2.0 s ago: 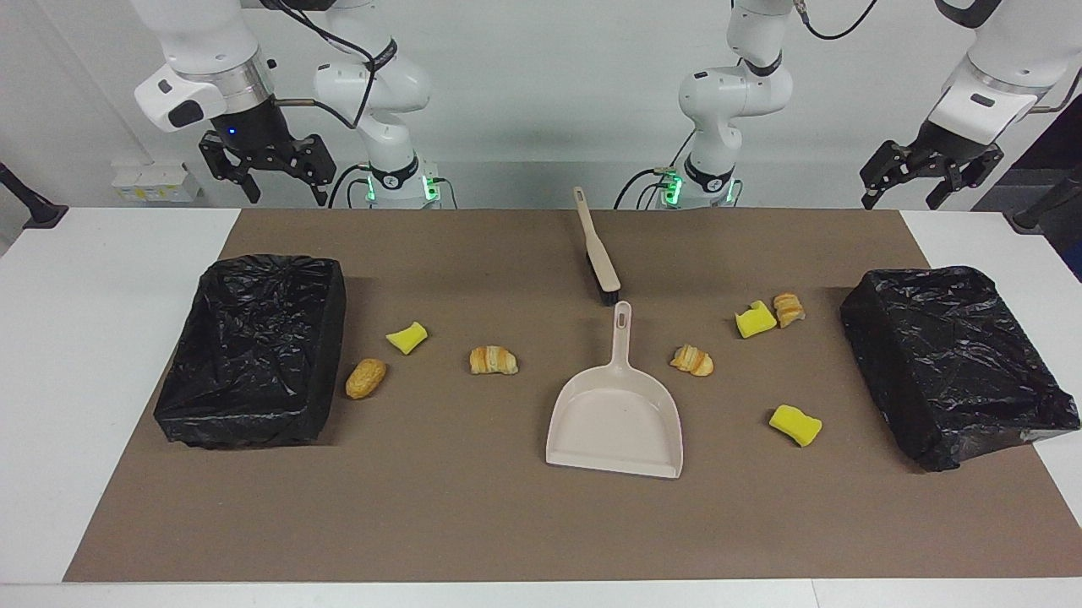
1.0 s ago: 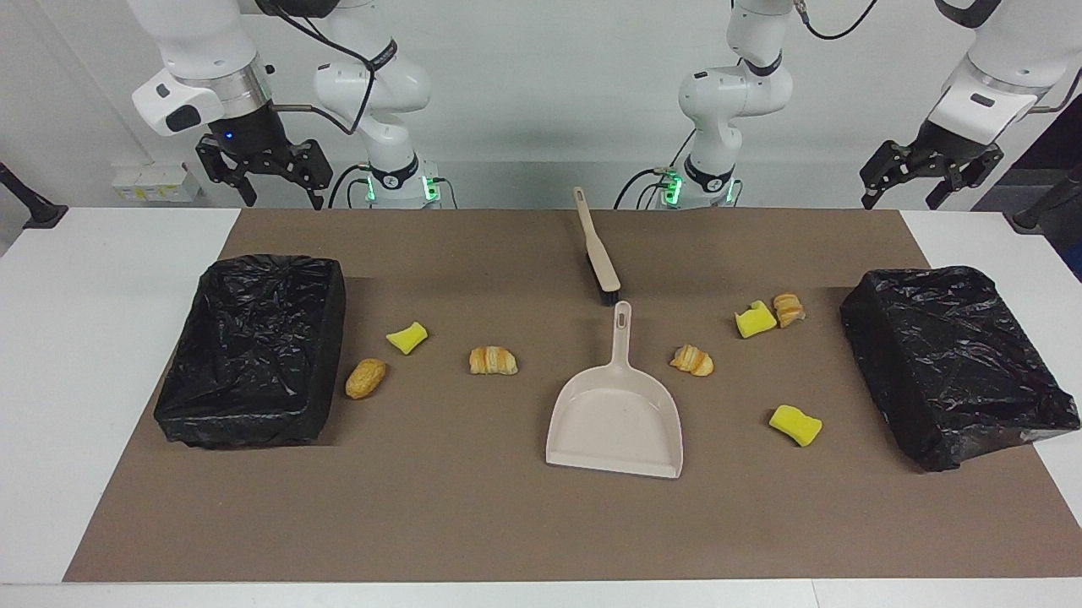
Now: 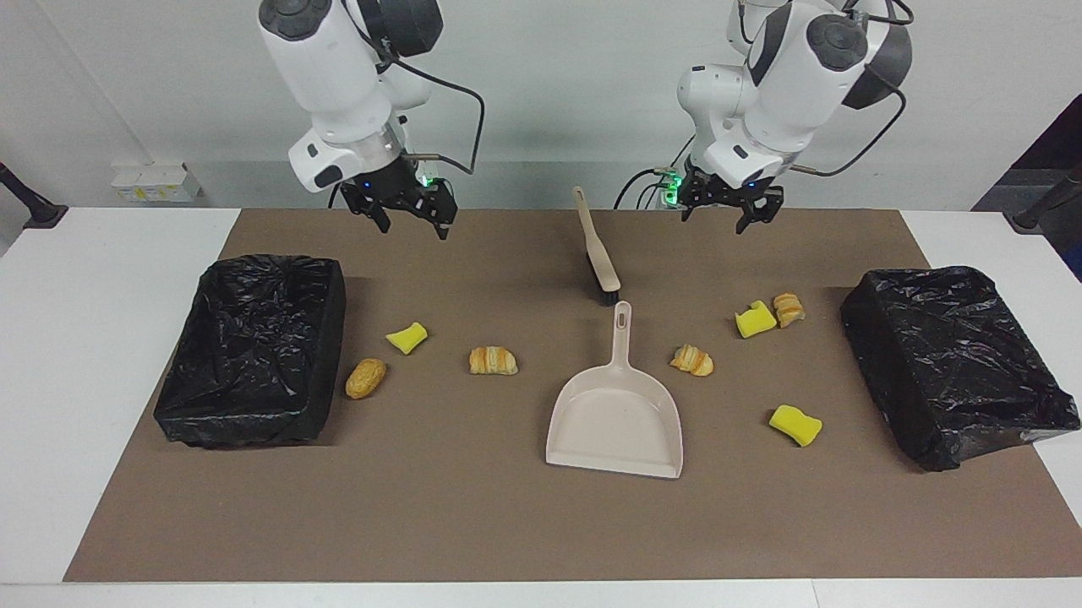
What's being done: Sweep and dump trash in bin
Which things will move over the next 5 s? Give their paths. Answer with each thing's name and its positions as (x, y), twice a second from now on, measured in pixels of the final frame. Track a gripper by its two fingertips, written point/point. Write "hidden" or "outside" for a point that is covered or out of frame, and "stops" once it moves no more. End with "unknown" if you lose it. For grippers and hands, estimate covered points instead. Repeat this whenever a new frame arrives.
beige dustpan: (615, 409) (615, 409) (615, 409) (615, 409) (615, 409) (615, 409) (615, 409) (600, 407) (609, 407) (610, 409) (603, 382)
beige hand brush: (597, 250) (597, 250) (597, 250) (597, 250) (601, 250) (659, 265) (743, 289) (761, 295) (780, 305) (807, 323) (821, 347)
robot's left gripper: (686, 218)/(736, 229) (604, 214)/(648, 220) (569, 217)/(608, 219) (575, 227)/(594, 228) (583, 228)/(594, 228) (648, 234)/(659, 234) (740, 258)/(753, 260) (760, 262)/(773, 264) (770, 266)/(784, 269) (804, 287)/(818, 289) (810, 301)/(824, 303)
robot's right gripper: (391, 230)/(445, 237) (459, 287)/(506, 299) (503, 311)/(546, 328) (519, 311)/(561, 329) (546, 320)/(587, 341) (567, 326)/(609, 347) (593, 317)/(637, 330) (604, 327)/(626, 331) (604, 331)/(621, 332) (558, 333)/(573, 324) (534, 337)/(544, 323)

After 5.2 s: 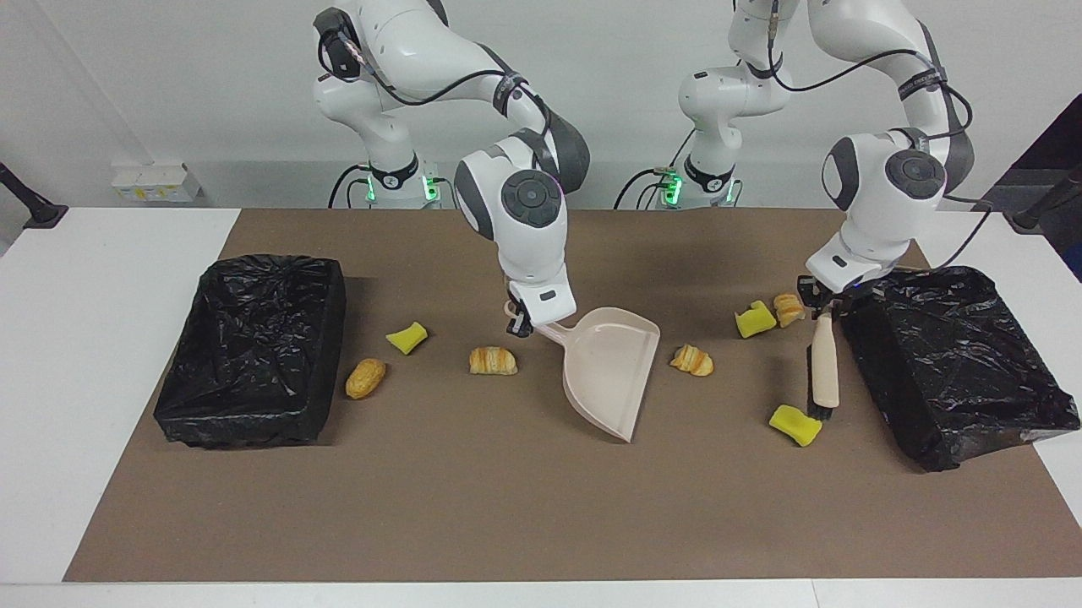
beige dustpan: (600, 365) (587, 342) (564, 349) (557, 353) (555, 355) (556, 356) (558, 358) (558, 358) (558, 358) (560, 356) (569, 347)
beige hand brush: (823, 356) (818, 393) (738, 380) (668, 349) (610, 316) (682, 290) (759, 277) (787, 264) (766, 273) (711, 289) (654, 296)
yellow sponge: (795, 424) (798, 426) (720, 407) (647, 383) (583, 358) (617, 358) (617, 358) (617, 358) (617, 358) (618, 357) (606, 355)
yellow and green sponge: (754, 319) (754, 319) hidden hidden (754, 319) (754, 319) (754, 319) (754, 319) (737, 321) (685, 321) (624, 312)
small croissant: (692, 360) (692, 360) (692, 360) (663, 340) (629, 317) (629, 317) (629, 317) (629, 317) (629, 317) (628, 312) (618, 295)
small croissant: (788, 309) (788, 309) (788, 309) (788, 309) (788, 309) (788, 309) (788, 309) (788, 309) (769, 316) (713, 331) (648, 338)
robot's left gripper: (817, 317)/(831, 319) (812, 354)/(827, 357) (742, 348)/(755, 351) (645, 308)/(657, 312) (603, 283)/(615, 285) (658, 264)/(669, 260) (731, 264)/(739, 256) (761, 249)/(768, 241) (749, 256)/(758, 251) (684, 271)/(694, 267) (629, 273)/(640, 271)
robot's right gripper: (527, 329)/(534, 315) (520, 314)/(524, 300) (488, 324)/(493, 310) (481, 333)/(486, 319) (482, 334)/(487, 320) (484, 336)/(488, 322) (484, 337)/(489, 323) (485, 337)/(489, 323) (485, 337)/(489, 323) (487, 336)/(492, 322) (495, 333)/(497, 319)

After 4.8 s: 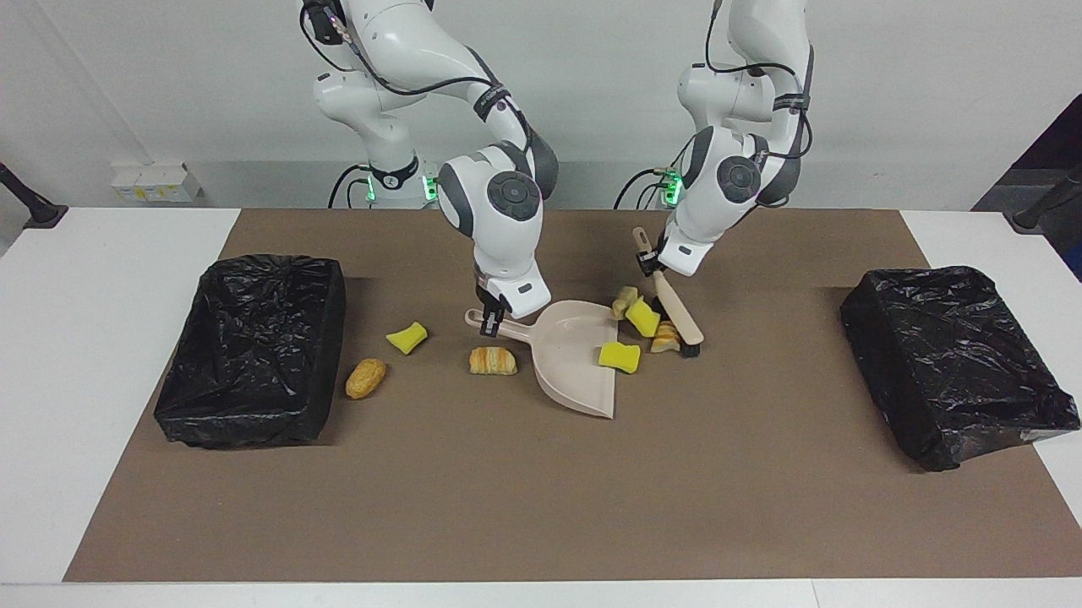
beige dustpan: (565, 351) (573, 341) (570, 340) (555, 343) (525, 315) (508, 291) (503, 282) (507, 283) (515, 289) stops
beige hand brush: (670, 296) (629, 299) (604, 305) (614, 299) (625, 290) (616, 281) (596, 271) (573, 270) (548, 265) (569, 261) (612, 270)
yellow sponge: (619, 356) (587, 353) (569, 354) (548, 359) (520, 332) (504, 309) (502, 298) (504, 298) (508, 306) (514, 313) (509, 316)
yellow and green sponge: (642, 316) (596, 310) (569, 319) (547, 327) (519, 299) (501, 277) (496, 269) (497, 270) (501, 280) (508, 289) (504, 289)
small croissant: (626, 302) (602, 286) (577, 283) (567, 283) (566, 284) (566, 284) (565, 284) (557, 284) (526, 277) stops
small croissant: (666, 336) (620, 344) (595, 354) (577, 362) (551, 334) (532, 310) stops
robot's left gripper: (645, 274)/(655, 272) (603, 272)/(614, 270) (573, 278)/(584, 278) (599, 269)/(611, 268) (604, 258)/(615, 256) (598, 255)/(609, 253) (577, 248)/(587, 246) (554, 247)/(564, 246) (527, 237)/(538, 238) (547, 233)/(558, 232) (608, 248)/(620, 246)
robot's right gripper: (491, 335)/(494, 321) (500, 326)/(502, 312) (497, 326)/(500, 312) (485, 332)/(489, 318) (443, 297)/(447, 282) (436, 272)/(439, 258) (432, 262)/(433, 248) (437, 273)/(438, 260) (444, 282)/(445, 270) stops

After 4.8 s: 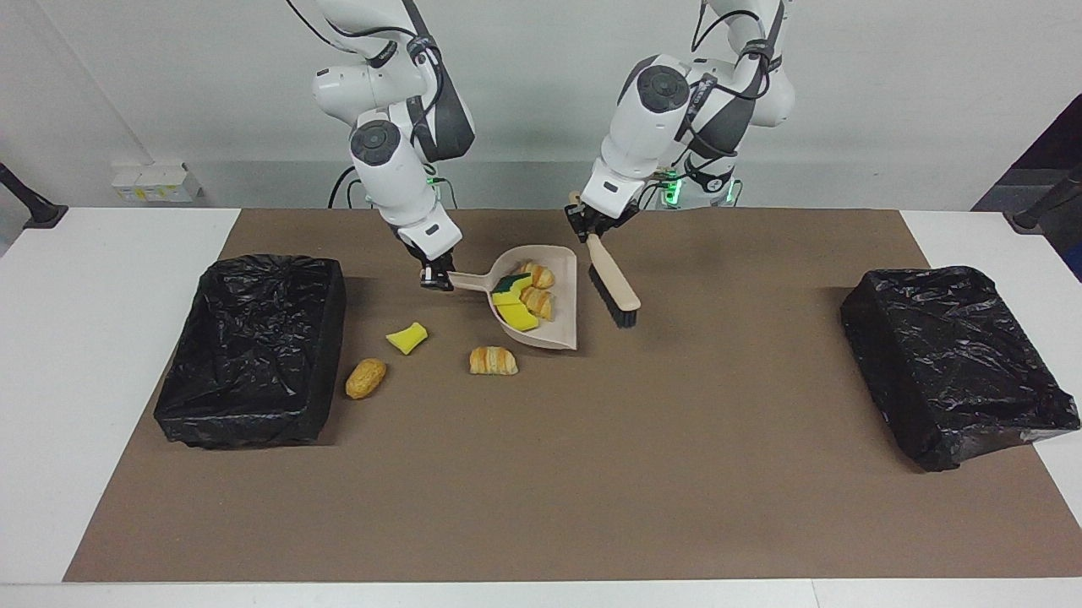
beige dustpan: (524, 294) (508, 297) (470, 302) (354, 294) (253, 284) (198, 278) (180, 288) (187, 298) (194, 293) (279, 310) (380, 330)
beige hand brush: (607, 269) (621, 273) (612, 263) (603, 254) stops
yellow sponge: (517, 314) (494, 319) (450, 326) (333, 319) (232, 309) (181, 302) (193, 325) (237, 363) (237, 378) stops
yellow and green sponge: (511, 289) (491, 289) (452, 289) (335, 282) (235, 272) (185, 267) (200, 289) (256, 327) (269, 343) stops
small croissant: (534, 275) (522, 276) (488, 277) (376, 270) (279, 262) (230, 259) (243, 278) (298, 299) (316, 296) hidden hidden
small croissant: (538, 302) (519, 306) (480, 312) (364, 303) (264, 293) (215, 288) (232, 313) (290, 338) (303, 334) hidden hidden
robot's left gripper: (583, 240)/(595, 238) (628, 255)/(640, 254) (596, 236)/(607, 235) (583, 226)/(593, 225) (583, 226)/(594, 225) (585, 227)/(595, 226) (585, 227)/(596, 226) (578, 226)/(603, 224) (582, 221)/(622, 216) (600, 229)/(640, 223) (648, 245)/(691, 240)
robot's right gripper: (449, 290)/(451, 276) (427, 285)/(432, 270) (372, 276)/(380, 260) (245, 279)/(255, 262) (144, 254)/(155, 238) (76, 245)/(87, 229) (65, 248)/(77, 232) (70, 247)/(83, 230) (91, 242)/(103, 224) (145, 243)/(158, 227) (306, 246)/(325, 235)

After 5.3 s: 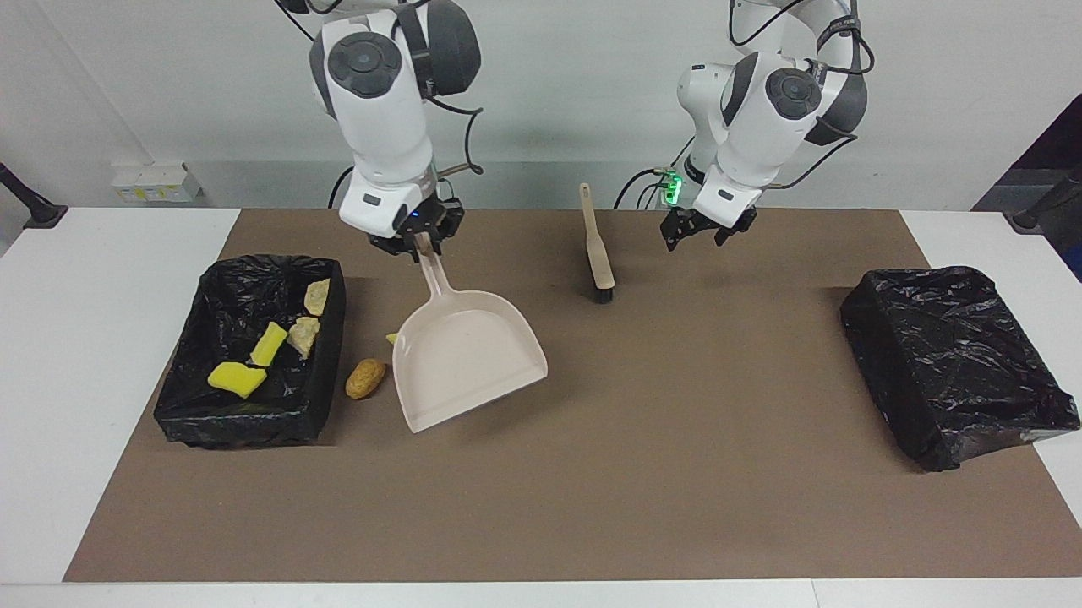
beige dustpan: (463, 345) (577, 387) (612, 403) (614, 405) (614, 405) (614, 405) (614, 405) (619, 405) (693, 424) (759, 441) (770, 442)
robot's left gripper: (671, 248)/(715, 243) (688, 242)/(733, 239) (688, 241)/(733, 239) (690, 252)/(737, 250) (642, 304)/(689, 301) (601, 326)/(647, 324) (590, 333)/(630, 333) (598, 334)/(613, 333) (653, 342)/(669, 340) (727, 363)/(743, 362) (736, 362)/(752, 362)
robot's right gripper: (414, 257)/(432, 251) (560, 301)/(577, 299) (599, 323)/(622, 322) (558, 289)/(608, 286) (507, 240)/(555, 235) (528, 222)/(572, 211) (532, 230)/(575, 218) (535, 229)/(577, 216) (559, 239)/(599, 227) (578, 216)/(618, 207) (570, 218)/(604, 215)

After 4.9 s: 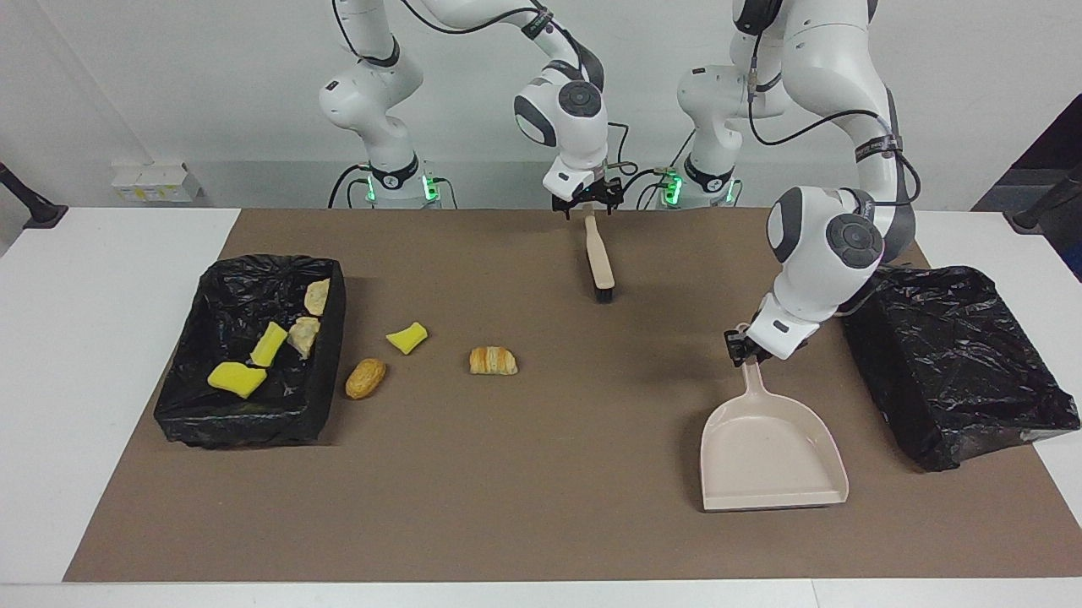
beige dustpan: (771, 443) (768, 439) (763, 436) (753, 431) (724, 419) (642, 387) (620, 369) (615, 360) (614, 355) stops
beige hand brush: (597, 248) (597, 248) (596, 247) (585, 249) (542, 268) (463, 292) (383, 309) (353, 312) (365, 322) (420, 319) (455, 316)
small yellow sponge: (407, 338) (407, 338) (407, 338) (407, 338) (407, 338) (407, 338) (407, 338) (407, 338) (407, 338) (443, 339) (475, 339)
oval brown bread roll: (365, 378) (365, 378) (365, 378) (365, 378) (365, 378) (365, 378) (365, 378) (365, 378) (375, 380) (409, 381) (424, 382)
robot's left gripper: (738, 363)/(753, 362) (735, 361)/(750, 361) (737, 357)/(752, 358) (758, 347)/(775, 352) (757, 342)/(773, 350) (694, 323)/(706, 334) (683, 317)/(693, 330) stops
robot's right gripper: (569, 217)/(607, 213) (574, 220)/(598, 220) (583, 214)/(594, 214) (583, 209)/(595, 209) (533, 224)/(545, 223) (448, 247)/(462, 248) (386, 257)/(399, 260) (358, 262)/(372, 266) (371, 279)/(384, 283) (423, 273)/(435, 275) (475, 269)/(488, 270)

